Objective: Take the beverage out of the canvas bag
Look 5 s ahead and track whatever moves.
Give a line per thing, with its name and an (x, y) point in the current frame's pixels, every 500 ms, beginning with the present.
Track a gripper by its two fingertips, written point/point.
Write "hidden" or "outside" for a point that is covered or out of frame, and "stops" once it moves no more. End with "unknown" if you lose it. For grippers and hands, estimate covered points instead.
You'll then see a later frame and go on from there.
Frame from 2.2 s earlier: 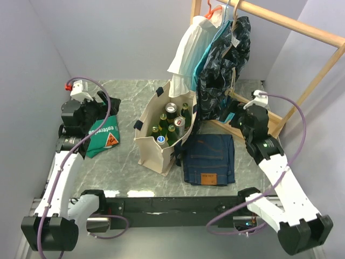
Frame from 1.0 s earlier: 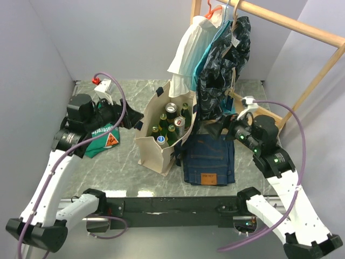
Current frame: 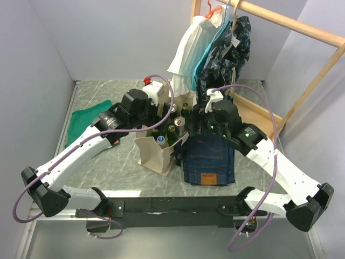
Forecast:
robot's left gripper: (152, 113)/(170, 121) (151, 119)/(169, 126) (155, 122)/(172, 131) (158, 127)/(174, 137) (152, 134)/(168, 142) (153, 137)/(166, 144) (157, 141)/(165, 145) (156, 141)/(167, 147) (162, 143)/(164, 143) (158, 141)/(171, 147) (158, 140)/(170, 146)
robot's right gripper: (185, 126)/(203, 122) (183, 140)/(200, 135) (177, 152)/(194, 143) (170, 160)/(186, 149) (168, 161)/(184, 149) (168, 162)/(184, 150) (169, 163)/(184, 151) (171, 161)/(187, 149) (172, 160)/(188, 149) stops

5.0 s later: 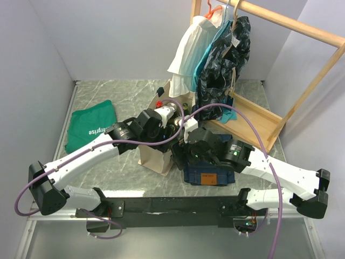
clear water bottle with blue cap: (164, 149) (164, 149) (164, 149) (163, 148) (164, 146) (164, 144) (163, 141) (161, 134) (158, 125) (152, 109) (135, 95)
robot's left gripper: (158, 140)/(170, 146) (162, 140)/(168, 143) (161, 140)/(168, 142) (159, 140)/(165, 143) (159, 137)/(165, 139) (159, 134)/(165, 136) (158, 129)/(164, 132) (157, 122)/(163, 125) (151, 110)/(158, 113) (147, 92)/(154, 94) (126, 69)/(134, 71)
robot's right gripper: (173, 159)/(190, 148) (173, 159)/(190, 148) (174, 158)/(190, 147) (176, 155)/(194, 144) (177, 155)/(195, 144) (177, 155)/(195, 144) (177, 154)/(195, 144) (178, 154)/(196, 144) (180, 150)/(199, 141) stops

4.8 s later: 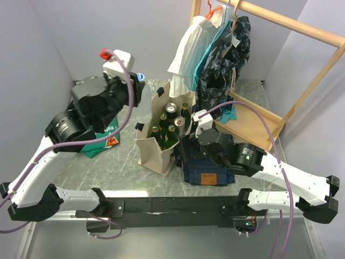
clear water bottle with blue cap: (143, 101) (124, 86) hidden (119, 95) (125, 94) stops
robot's left gripper: (137, 79)/(144, 82) (115, 63)/(124, 64) (102, 65)/(109, 65) (112, 80)/(117, 79) (118, 80)/(123, 80) (118, 81)/(123, 81) (118, 82)/(123, 81) (119, 72)/(119, 72) (119, 72)/(119, 72) (119, 74)/(120, 74) (112, 73)/(125, 72)
robot's right gripper: (180, 148)/(199, 139) (179, 148)/(198, 139) (179, 148)/(198, 139) (181, 143)/(201, 135) (181, 144)/(200, 135) (181, 143)/(201, 135) (182, 143)/(202, 135) (183, 142)/(203, 134) (184, 141)/(204, 134) stops

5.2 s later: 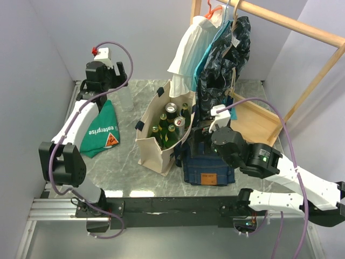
robot's left gripper: (110, 78)/(127, 76) (112, 79)/(130, 79) (112, 102)/(129, 103) (111, 105)/(128, 105) (112, 105)/(128, 104) (117, 104)/(134, 105) (128, 102)/(145, 106) (132, 104)/(150, 108) (136, 104)/(154, 108) (139, 104)/(158, 110) (142, 101)/(161, 107)
robot's right gripper: (189, 140)/(210, 134) (209, 127)/(229, 126) (221, 118)/(227, 113) (208, 111)/(214, 105) (222, 112)/(225, 103) (215, 107)/(224, 103) (222, 111)/(235, 111) (212, 113)/(234, 117) (205, 124)/(225, 125) (199, 133)/(213, 132) (189, 128)/(205, 127)

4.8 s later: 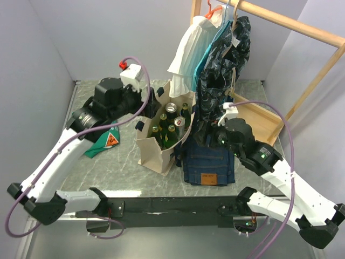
robot's left gripper: (142, 99)/(161, 105) (144, 102)/(163, 109) (147, 103)/(165, 111) (151, 106)/(169, 114) (159, 117)/(174, 128) (158, 125)/(173, 136) (164, 125)/(179, 135) (167, 124)/(181, 133) stops
robot's right gripper: (194, 135)/(209, 133) (181, 125)/(197, 123) (177, 137)/(192, 134) (176, 148)/(191, 144) (178, 150)/(193, 145) (181, 147)/(197, 143) (180, 147)/(196, 142) stops

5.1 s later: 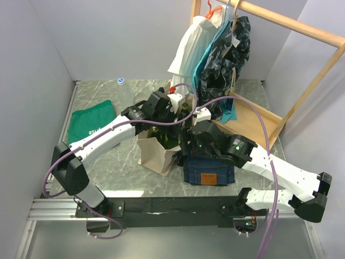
robot's left gripper: (168, 124)/(181, 132) (169, 125)/(180, 132) (169, 126)/(180, 132) (169, 125)/(180, 132) (169, 126)/(180, 132) (169, 126)/(179, 132) (170, 127)/(178, 132) (171, 128)/(176, 131) (171, 128)/(176, 131) (171, 125)/(175, 128) (171, 122)/(176, 124)

